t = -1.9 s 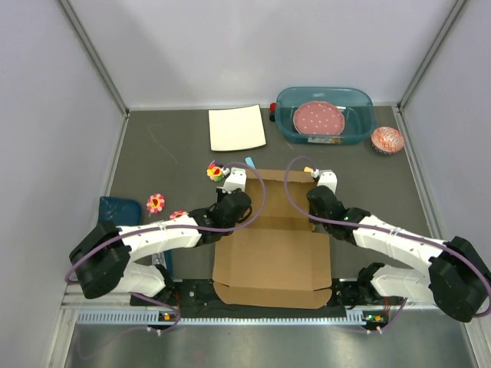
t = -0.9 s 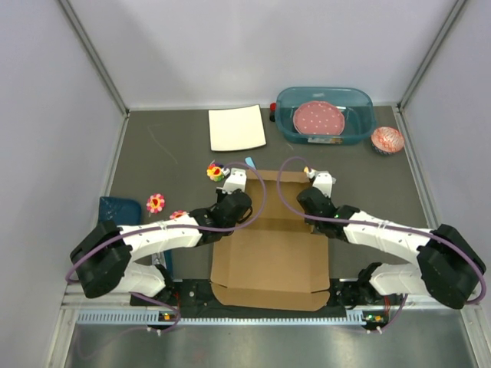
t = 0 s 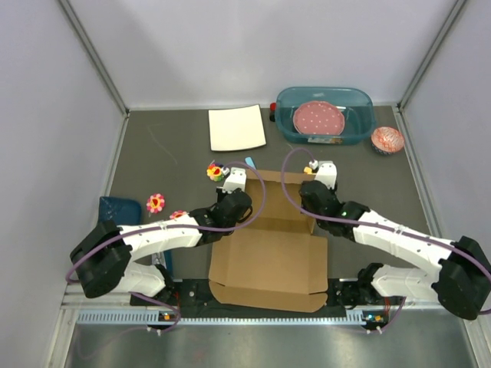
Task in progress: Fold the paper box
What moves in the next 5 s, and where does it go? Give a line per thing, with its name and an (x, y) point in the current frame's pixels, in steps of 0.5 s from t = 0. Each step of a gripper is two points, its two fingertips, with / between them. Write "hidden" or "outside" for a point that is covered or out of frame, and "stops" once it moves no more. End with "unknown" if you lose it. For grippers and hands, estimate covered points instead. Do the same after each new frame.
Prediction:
brown cardboard box: (270, 245) (270, 243) (270, 239) (274, 226) (271, 227) (273, 228) stops
robot's left gripper: (233, 197)/(233, 197) (232, 198)/(232, 198) (232, 193)/(232, 193) (226, 192)/(226, 192) (232, 187)/(232, 187) (232, 189)/(232, 189) (223, 187)/(243, 191) (219, 188)/(237, 194) (217, 168)/(234, 167) (232, 176)/(245, 175) (232, 184)/(244, 183)
robot's right gripper: (307, 199)/(321, 198) (314, 191)/(315, 191) (301, 192)/(327, 190) (308, 186)/(334, 185) (304, 170)/(324, 174) (301, 174)/(316, 177) (302, 174)/(316, 176) (303, 174)/(318, 176) stops

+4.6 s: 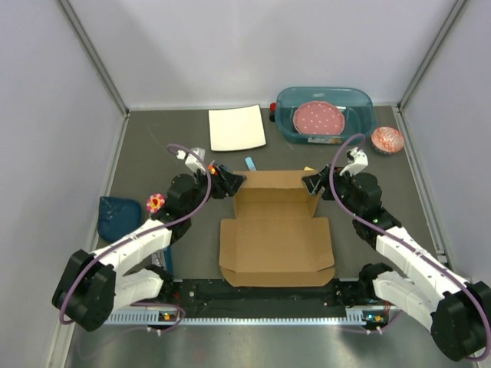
robot's right gripper: (305, 177)/(319, 178) (305, 177)/(319, 178) (306, 178)/(320, 179) (307, 179)/(324, 182) (313, 176)/(325, 179) (316, 180)/(323, 182) (315, 182)/(323, 184) stops

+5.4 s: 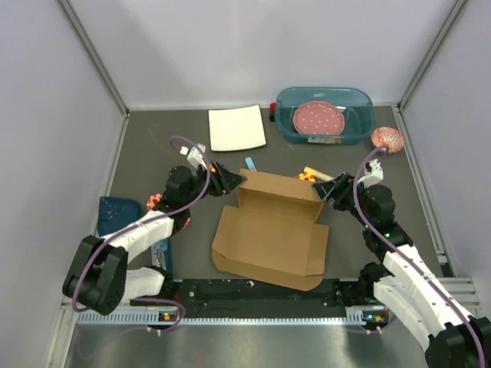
brown cardboard box: (272, 232) (274, 229) (275, 228) (275, 228) (275, 228) (273, 223) (268, 193) (273, 147) (279, 148) (279, 173) (268, 176)
robot's left gripper: (236, 178)/(244, 176) (217, 160)/(232, 157) (193, 184)/(209, 179) (182, 196)/(198, 189) (180, 200)/(196, 191) (178, 200)/(194, 191) (170, 176)/(185, 167) (165, 171)/(180, 163) (174, 176)/(189, 171) (198, 189)/(209, 189) (199, 191)/(210, 191)
robot's right gripper: (315, 185)/(328, 189) (326, 177)/(346, 182) (276, 188)/(300, 170) (276, 193)/(287, 174) (280, 194)/(285, 178) (288, 180)/(288, 180) (315, 134)/(315, 134) (337, 169)/(337, 169) (322, 210)/(322, 210) (307, 237)/(307, 237) (285, 226)/(291, 235)

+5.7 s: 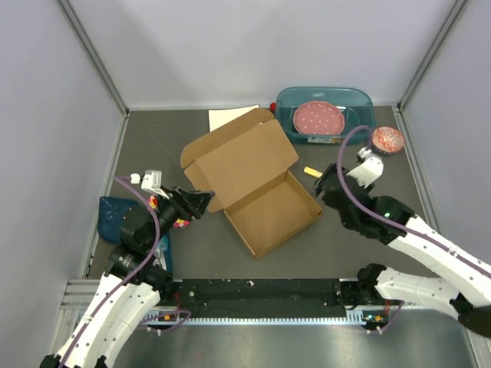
yellow highlighter: (320, 176) (320, 176) (319, 175) (319, 174) (322, 174) (323, 173) (327, 157) (324, 153) (295, 190) (265, 227) (259, 235)
robot's left gripper: (200, 191)/(213, 191) (201, 198)/(213, 199) (199, 201)/(211, 202) (198, 201)/(211, 201) (200, 202)/(212, 202) (200, 202)/(213, 203) (201, 202)/(214, 202) (193, 190)/(207, 190) (190, 197)/(204, 197) (188, 200)/(202, 199) (186, 203)/(200, 203)
robot's right gripper: (318, 181)/(339, 191) (331, 176)/(351, 180) (318, 178)/(337, 177) (321, 178)/(333, 178) (324, 183)/(335, 183) (319, 177)/(330, 177) (325, 186)/(329, 187) (308, 166)/(312, 166) (281, 217)/(286, 215) (288, 190)/(306, 187) (299, 192)/(316, 191)

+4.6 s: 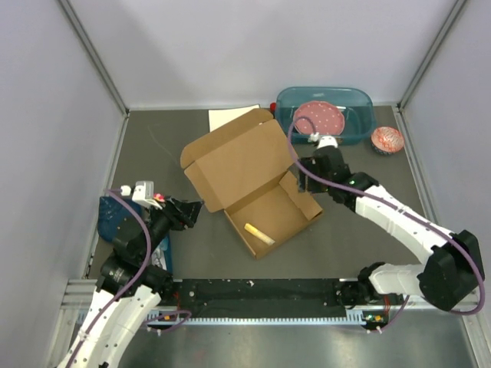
brown cardboard box: (252, 180) (252, 180) (253, 177) (252, 175) (254, 176) (256, 176) (256, 171) (256, 173) (255, 176) (255, 177) (261, 182)
yellow highlighter: (259, 234) (259, 235) (247, 226) (233, 217) (235, 216) (239, 217) (235, 209) (235, 210) (235, 213) stops
robot's left gripper: (188, 200)/(202, 200) (186, 203)/(200, 203) (187, 205)/(201, 204) (189, 206)/(203, 206) (189, 207)/(203, 206) (193, 209)/(207, 208) (200, 214)/(214, 212) (205, 215)/(223, 213) (208, 214)/(224, 213) (215, 215)/(223, 215) (221, 215)/(223, 215)
robot's right gripper: (298, 182)/(317, 181) (296, 193)/(313, 191) (302, 202)/(307, 201) (296, 212)/(296, 212) (294, 220)/(305, 219) (291, 210)/(304, 209) (299, 209)/(299, 209) (299, 210)/(299, 210) (300, 213)/(300, 213) (299, 213)/(299, 213) (299, 217)/(303, 217)

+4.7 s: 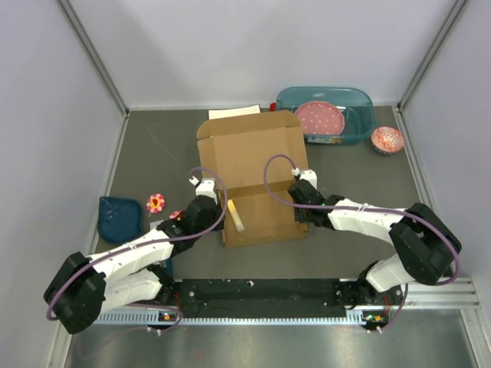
brown cardboard box: (255, 177) (265, 186) (266, 187) (265, 187) (263, 186) (264, 187) (267, 190) (269, 193) (267, 194) (265, 191) (265, 185)
yellow highlighter: (236, 215) (236, 218) (237, 218) (238, 220) (237, 222) (238, 222) (238, 223) (238, 223) (238, 226) (239, 224) (241, 219)
robot's left gripper: (221, 215)/(224, 215) (221, 215)/(223, 215) (221, 217)/(223, 217) (223, 219)/(225, 219) (223, 221)/(225, 221) (223, 220)/(225, 220) (223, 219)/(225, 220) (223, 219)/(225, 219) (223, 219)/(225, 219) (224, 217)/(226, 217) (223, 208)/(231, 208)
robot's right gripper: (299, 213)/(299, 213) (297, 216)/(305, 215) (294, 209)/(303, 207) (300, 215)/(304, 215) (301, 211)/(301, 211) (301, 211)/(309, 210) (299, 210)/(309, 208) (296, 225)/(306, 222) (303, 235)/(303, 235) (305, 227)/(305, 227) (306, 216)/(306, 216)

